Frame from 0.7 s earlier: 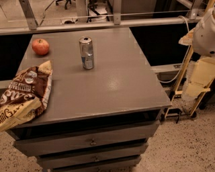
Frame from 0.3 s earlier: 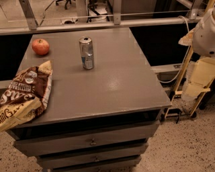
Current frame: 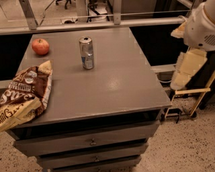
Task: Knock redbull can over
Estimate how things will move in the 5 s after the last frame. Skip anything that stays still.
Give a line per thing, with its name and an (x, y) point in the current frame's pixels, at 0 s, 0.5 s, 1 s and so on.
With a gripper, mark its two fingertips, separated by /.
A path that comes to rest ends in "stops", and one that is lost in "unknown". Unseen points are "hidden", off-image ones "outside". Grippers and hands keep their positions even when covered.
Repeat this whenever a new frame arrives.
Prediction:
silver and blue Red Bull can: (87, 53) (87, 53) (87, 53) (87, 53) (87, 53) (87, 53) (87, 53) (88, 53) (89, 53) (92, 52) (91, 45)
robot gripper with yellow fingers: (175, 87)/(172, 34) (148, 61)/(154, 12) (124, 43)/(135, 2) (106, 36)/(117, 2) (93, 38)/(102, 7) (86, 46)/(96, 16) (81, 54)/(90, 27) (82, 54)/(89, 34) (83, 54)/(89, 41) (85, 53)/(90, 44) (85, 48)/(87, 37)

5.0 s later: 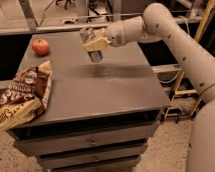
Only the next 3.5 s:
silver and blue Red Bull can: (91, 45) (88, 45) (89, 50) (92, 54) (98, 53) (101, 55) stops
robot gripper with yellow fingers: (85, 48)/(87, 37) (81, 50)/(82, 41) (83, 57)/(84, 47) (88, 62)/(89, 52) (94, 61)/(94, 52) (96, 65)/(98, 47) (98, 66)/(101, 40) (105, 65)/(106, 36)

